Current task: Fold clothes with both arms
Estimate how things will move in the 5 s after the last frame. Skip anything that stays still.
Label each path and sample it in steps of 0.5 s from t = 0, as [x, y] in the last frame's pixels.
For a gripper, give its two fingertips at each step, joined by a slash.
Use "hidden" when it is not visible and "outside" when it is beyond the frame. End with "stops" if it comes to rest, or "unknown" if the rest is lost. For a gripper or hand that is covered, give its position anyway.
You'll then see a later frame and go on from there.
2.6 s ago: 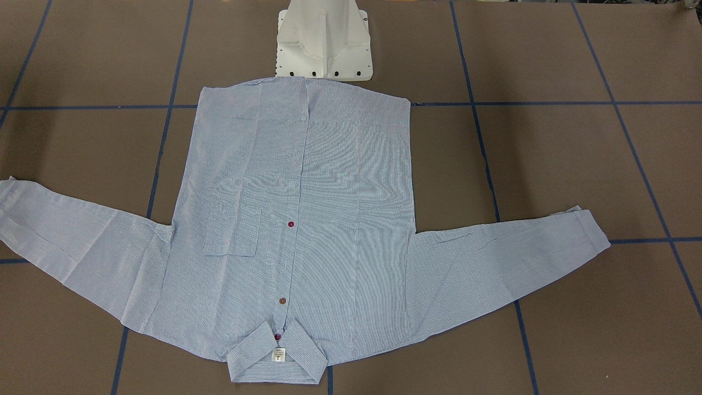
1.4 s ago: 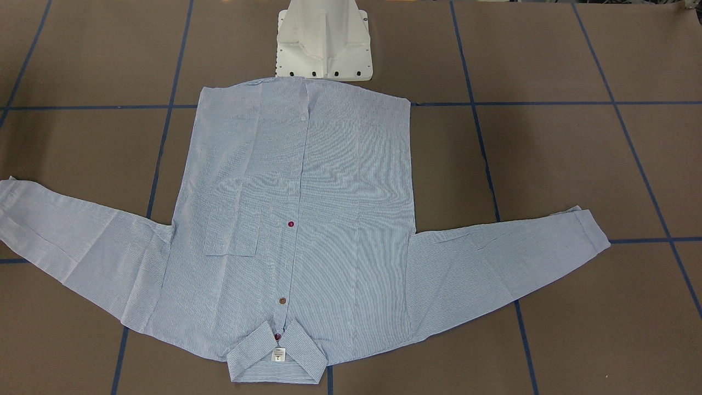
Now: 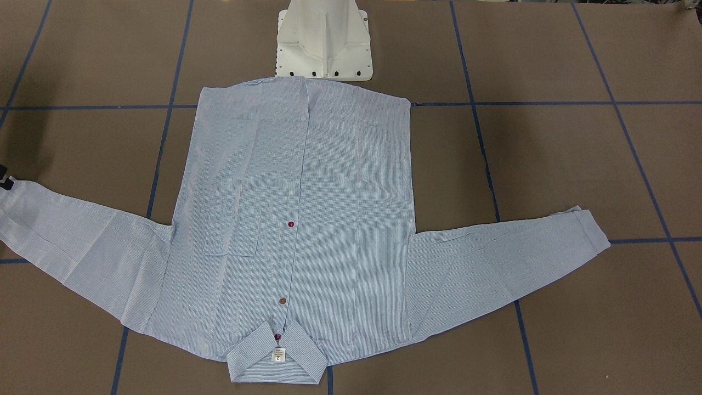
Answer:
light blue striped shirt: [296, 237] [296, 237] [295, 237] [295, 237] [295, 237] [296, 237] [296, 237] [305, 237] [318, 238] [324, 238] [326, 237]
robot's right gripper: [12, 188]/outside [23, 188]/outside [21, 186]/outside [17, 188]/[2, 188] [21, 184]/[10, 184] [10, 181]/[7, 182] [23, 181]/[20, 181] [92, 199]/[89, 200] [199, 198]/[195, 200] [270, 200]/[266, 201] [308, 212]/[305, 214]

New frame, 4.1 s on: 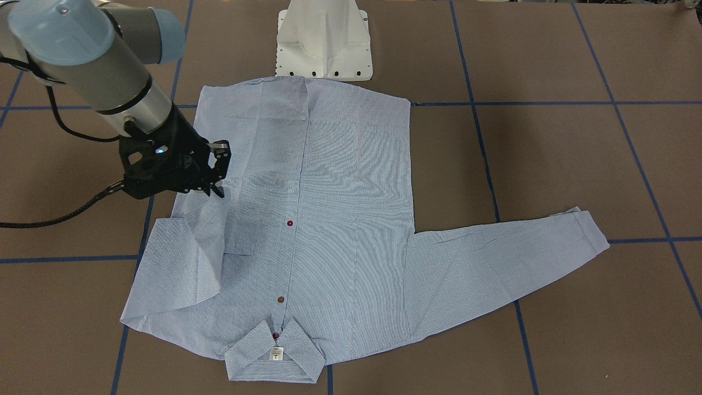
robot's left gripper: outside outside outside outside outside outside [674, 193]/[637, 196] [607, 202]/[578, 214] [600, 215]/[573, 226] [599, 217]/[578, 226] [596, 219]/[581, 225]
robot's right gripper: [221, 196]/[217, 197] [281, 201]/[277, 203] [315, 218]/[312, 220] [340, 228]/[336, 229] [378, 211]/[354, 223] [380, 207]/[343, 224] [324, 198]/[280, 212] [223, 196]/[173, 207] [194, 195]/[142, 207] [196, 193]/[145, 206] [200, 192]/[149, 204]

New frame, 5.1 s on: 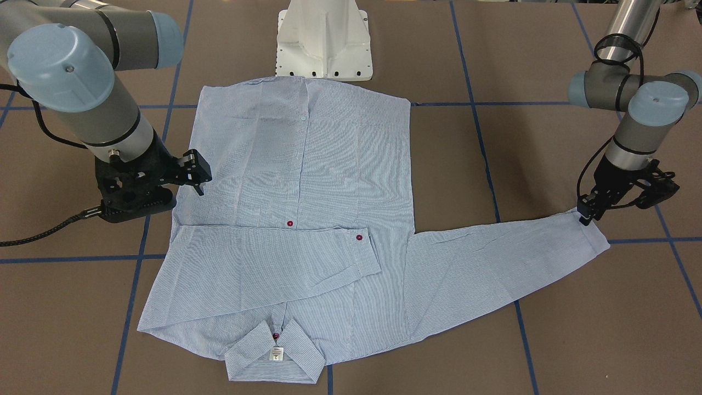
light blue striped shirt: [328, 237] [329, 237] [328, 237] [320, 236] [312, 234] [305, 233] [297, 232] [293, 230] [290, 229] stops
robot's left gripper: [595, 219]/[582, 225] [588, 223]/[587, 223] [578, 218]/[577, 218] [544, 221]/[544, 221] [480, 226]/[479, 226] [375, 220]/[375, 220] [309, 226]/[308, 226] [272, 205]/[271, 205] [265, 202]/[264, 202] [242, 188]/[241, 188] [216, 155]/[205, 153]
robot's right gripper: [200, 192]/[149, 204] [199, 192]/[147, 205] [193, 192]/[141, 205] [169, 185]/[117, 196] [135, 182]/[82, 189] [101, 178]/[46, 185] [97, 177]/[42, 184] [98, 178]/[43, 185] [98, 179]/[44, 185] [100, 179]/[45, 186] [106, 177]/[52, 185]

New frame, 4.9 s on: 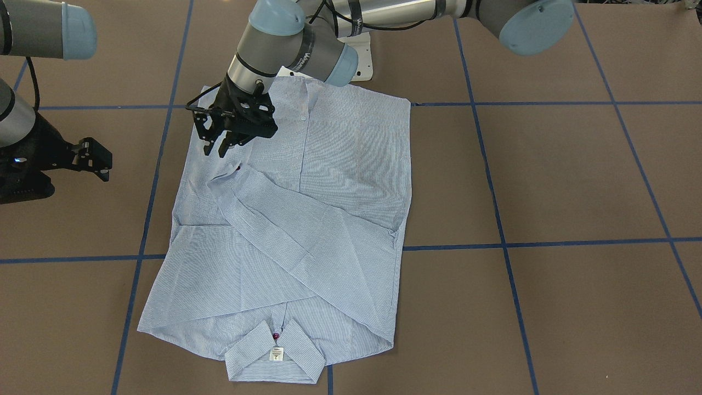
robot's left gripper: [215, 156]/[211, 155] [232, 147]/[192, 134] [280, 150]/[238, 141] [370, 145]/[333, 142] [395, 126]/[357, 122] [393, 122]/[355, 117] stops
robot's right gripper: [105, 177]/[51, 185] [109, 176]/[55, 183] [139, 169]/[90, 177] [207, 146]/[164, 151] [239, 112]/[203, 113] [223, 95]/[189, 94] [220, 89]/[188, 87] [217, 88]/[194, 87] [213, 89]/[200, 88] stops

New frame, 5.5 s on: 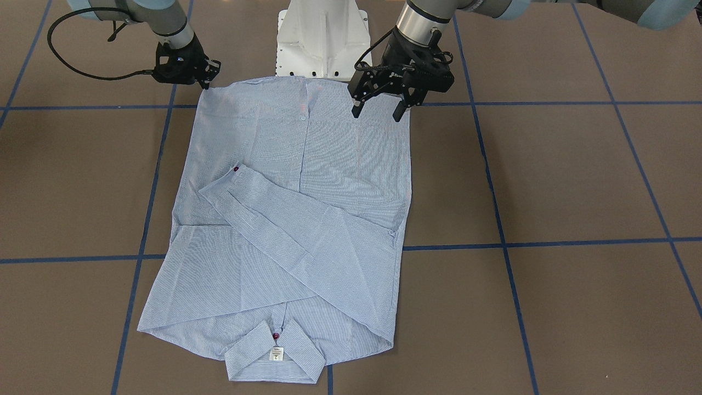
robot's left gripper: [393, 121]/[355, 117] [400, 124]/[362, 121] [424, 124]/[389, 127] [419, 107]/[387, 112] [414, 99]/[385, 104] [418, 99]/[391, 105] [416, 103]/[395, 108] [415, 105]/[398, 109] [412, 106]/[401, 109] [406, 106]/[405, 106] [402, 101]/[402, 101]

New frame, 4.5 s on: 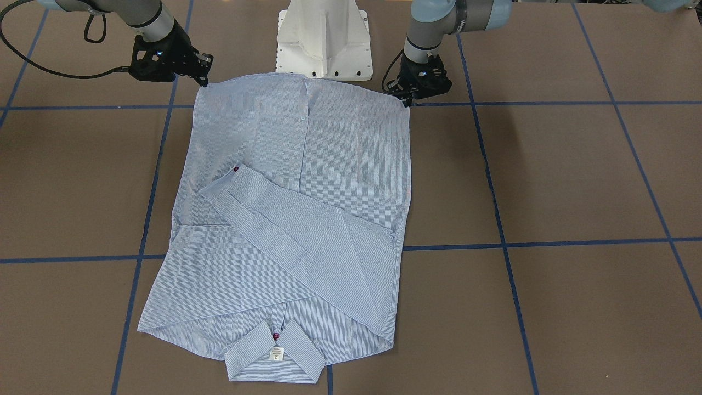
light blue striped shirt: [287, 226] [288, 221] [288, 216] [291, 208] [296, 198] [298, 194] [300, 190] [301, 198] [301, 211] [301, 224] [300, 236]
robot's left gripper: [405, 106]/[405, 106] [402, 100]/[401, 100] [405, 83]/[405, 83] [411, 75]/[411, 76] [413, 62]/[413, 62] [410, 52]/[410, 52] [410, 56]/[410, 56] [412, 68]/[411, 68] [421, 92]/[421, 92] [423, 122]/[422, 122] [435, 150]/[435, 150]
robot's right gripper: [206, 85]/[206, 85] [202, 84]/[202, 84] [193, 78]/[193, 78] [189, 74]/[189, 74] [188, 64]/[188, 64] [186, 52]/[186, 52] [185, 61]/[185, 61] [180, 89]/[180, 89] [184, 114]/[184, 114] [183, 149]/[183, 149] [165, 183]/[165, 183]

